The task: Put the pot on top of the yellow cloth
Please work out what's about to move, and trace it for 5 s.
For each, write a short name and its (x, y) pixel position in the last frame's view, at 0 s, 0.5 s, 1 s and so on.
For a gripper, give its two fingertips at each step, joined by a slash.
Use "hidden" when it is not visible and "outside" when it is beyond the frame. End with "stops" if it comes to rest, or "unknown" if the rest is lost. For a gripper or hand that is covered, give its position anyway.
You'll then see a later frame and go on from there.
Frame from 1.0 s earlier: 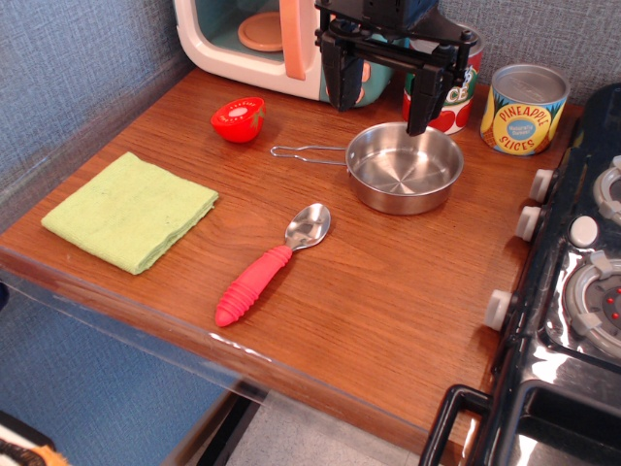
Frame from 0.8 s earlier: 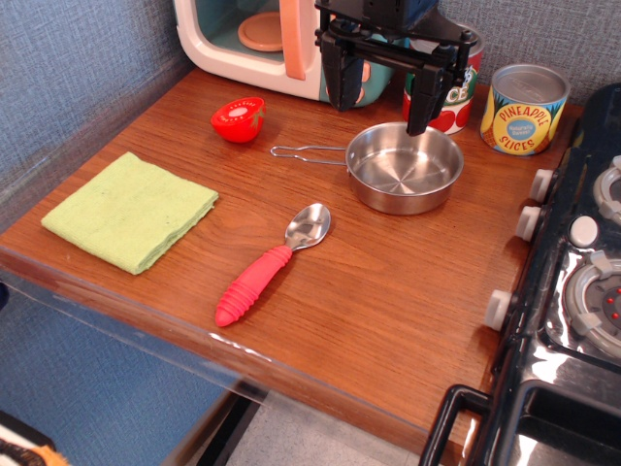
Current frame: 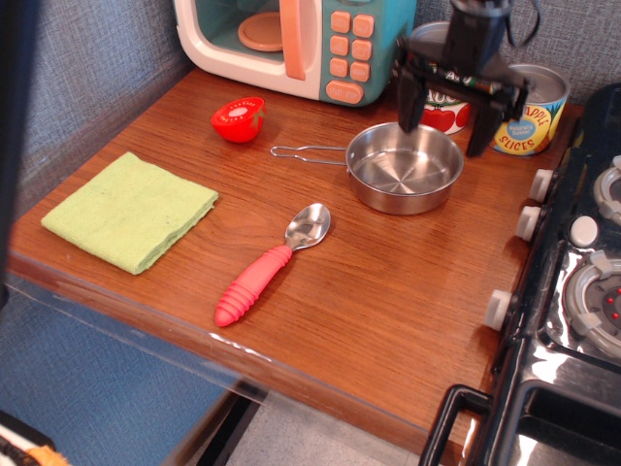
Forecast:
small steel pot with wire handle: (399, 167) (399, 167) (402, 168) (396, 165) (390, 133) (288, 113) (129, 135) (114, 154) (93, 185) (90, 182) (100, 183)
black robot gripper: (408, 131)/(474, 155) (413, 175)/(478, 195) (442, 192)/(474, 209) (445, 193)/(456, 200) (442, 154)/(458, 159) (343, 135)/(356, 142) (187, 157)/(201, 165) (163, 178)/(175, 186) (140, 212)/(151, 220) (137, 207)/(148, 215) (147, 205)/(158, 213)

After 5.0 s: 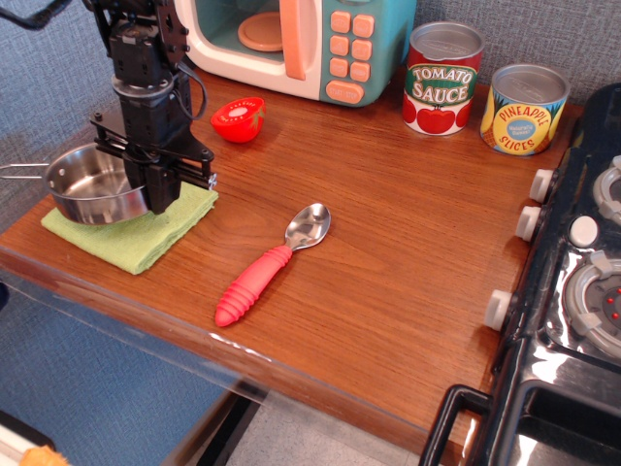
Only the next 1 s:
small steel pot with wire handle: (100, 183) (115, 190) (117, 191)
black robot gripper: (147, 205)/(158, 213) (151, 206)/(177, 215) (163, 165)/(224, 177)

